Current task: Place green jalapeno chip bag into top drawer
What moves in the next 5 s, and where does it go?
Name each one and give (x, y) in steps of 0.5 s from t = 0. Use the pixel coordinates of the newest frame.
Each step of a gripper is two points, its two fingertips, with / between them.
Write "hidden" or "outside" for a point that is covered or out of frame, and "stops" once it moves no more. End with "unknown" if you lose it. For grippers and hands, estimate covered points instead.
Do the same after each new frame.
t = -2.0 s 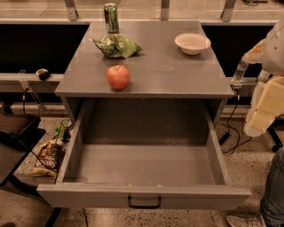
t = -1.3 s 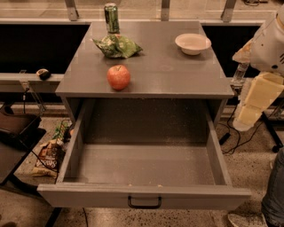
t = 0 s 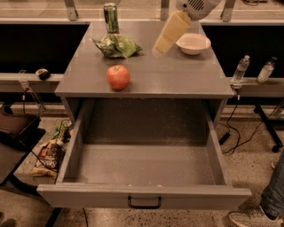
green jalapeno chip bag: (117, 46) (117, 46) (117, 46) (117, 46) (117, 46) (115, 45) (108, 47) (106, 47) (105, 46) (110, 34) (127, 19)
robot gripper with yellow fingers: (156, 53)/(171, 20) (149, 59)/(165, 31) (138, 60)/(153, 40) (128, 55)/(140, 40) (117, 51)/(126, 39) (110, 51)/(118, 39) (104, 52)/(108, 43) (104, 51)/(107, 44) (104, 50)/(106, 45) (110, 37)/(112, 32) (127, 20)/(128, 15)

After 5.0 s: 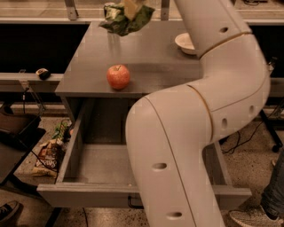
green jalapeno chip bag: (127, 19) (151, 7) (184, 1) (213, 1) hidden (247, 5) (233, 12) (185, 79) (171, 101) (157, 123) (153, 131)
robot gripper with yellow fingers: (127, 20)/(128, 15) (141, 8)/(141, 2) outside outside outside outside (215, 10)/(215, 2) (178, 82)/(178, 74) (164, 104)/(165, 96) (151, 125)/(152, 118) (148, 133)/(149, 126)

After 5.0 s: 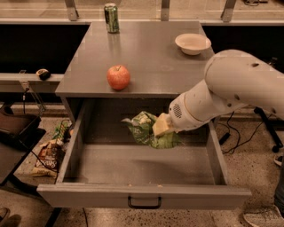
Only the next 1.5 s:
green jalapeno chip bag: (153, 131) (152, 132) (151, 147) (151, 162)
robot gripper with yellow fingers: (148, 133)/(149, 126) (146, 133)/(147, 125) (139, 133)/(142, 125) (134, 132)/(137, 125)

